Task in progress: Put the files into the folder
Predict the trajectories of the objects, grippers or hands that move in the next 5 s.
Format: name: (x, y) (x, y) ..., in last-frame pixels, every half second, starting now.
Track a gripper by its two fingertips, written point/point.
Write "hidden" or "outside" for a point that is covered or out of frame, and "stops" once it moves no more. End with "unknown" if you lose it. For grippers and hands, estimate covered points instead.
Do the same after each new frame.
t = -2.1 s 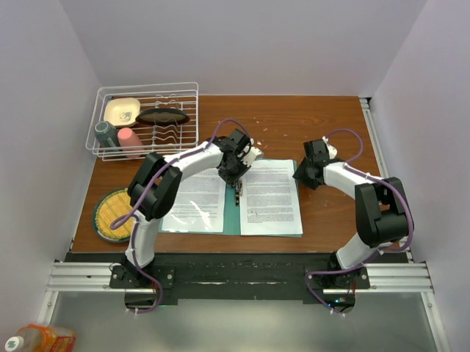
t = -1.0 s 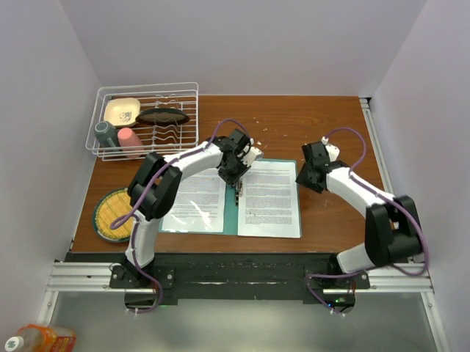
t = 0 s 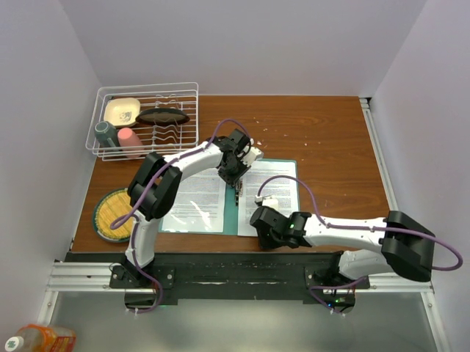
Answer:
robot's left gripper: (233, 187)/(233, 187) (233, 187)/(233, 187) (233, 187)/(233, 187) (233, 185)/(233, 185) (236, 164)/(238, 166) (236, 164)/(239, 166) (235, 163)/(242, 167) (232, 169)/(240, 173) (234, 171)/(240, 174) (237, 173)/(240, 174) (238, 175)/(240, 176)
robot's right gripper: (260, 244)/(265, 243) (257, 239)/(263, 238) (257, 237)/(262, 236) (249, 213)/(254, 212) (261, 183)/(261, 183) (254, 181)/(254, 181) (255, 186)/(255, 186) stops

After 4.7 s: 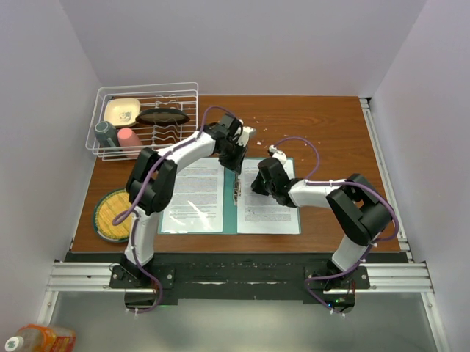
robot's left gripper: (238, 172)/(240, 173) (236, 181)/(239, 182) (237, 183)/(239, 185) (242, 191)/(245, 193) (234, 172)/(238, 174) (236, 173)/(240, 175) (235, 176)/(240, 180) (226, 174)/(240, 185) (226, 174)/(240, 185) (233, 173)/(245, 183) (239, 174)/(250, 185)
robot's right gripper: (253, 186)/(253, 186) (253, 185)/(253, 185) (253, 185)/(253, 185) (253, 185)/(253, 185) (253, 185)/(253, 185) (252, 186)/(252, 186) (251, 187)/(251, 187) (251, 189)/(251, 189) (251, 192)/(251, 192) (263, 203)/(263, 203) (247, 194)/(247, 194)

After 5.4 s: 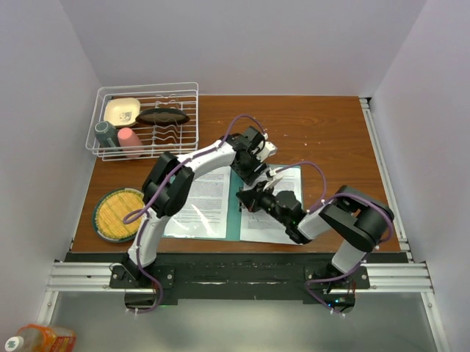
robot's right gripper: (237, 192)/(237, 192) (235, 192)/(235, 192) (229, 192)/(229, 192) (232, 197)/(232, 197) (233, 200)/(233, 200) (234, 201)/(234, 201) (235, 202)/(235, 202) (235, 204)/(235, 204) (236, 206)/(236, 206) (236, 208)/(236, 208) (231, 211)/(231, 211)

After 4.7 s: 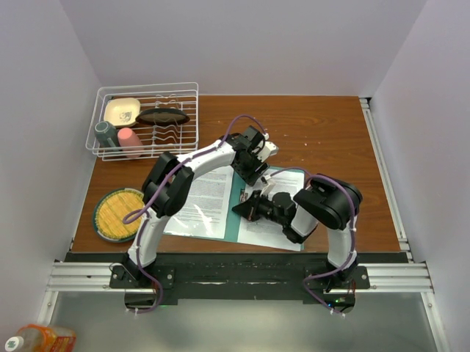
teal folder: (234, 205) (237, 203) (237, 203) (237, 203) (238, 206) (239, 208) (243, 205) (258, 198) (280, 189) stops
stack of printed white sheets: (271, 209) (275, 205) (275, 205) (275, 205) (276, 206) (277, 206) (280, 203) (283, 204) (285, 194) stops
robot's left gripper: (244, 176)/(253, 186) (244, 176)/(254, 186) (238, 166)/(251, 178) (214, 160)/(229, 169) (211, 167)/(224, 176) (205, 178)/(218, 187) (203, 181)/(216, 189) (159, 86)/(187, 94) (179, 122)/(201, 131) (182, 135)/(203, 144) (185, 145)/(204, 154)
robot's right gripper: (233, 209)/(233, 209) (234, 211)/(234, 211) (217, 199)/(227, 190) (211, 247)/(226, 224) (205, 253)/(216, 230) (206, 253)/(216, 232) (215, 242)/(215, 242) (237, 218)/(237, 218) (282, 230)/(284, 230) (266, 217)/(277, 225) (279, 176)/(286, 180)

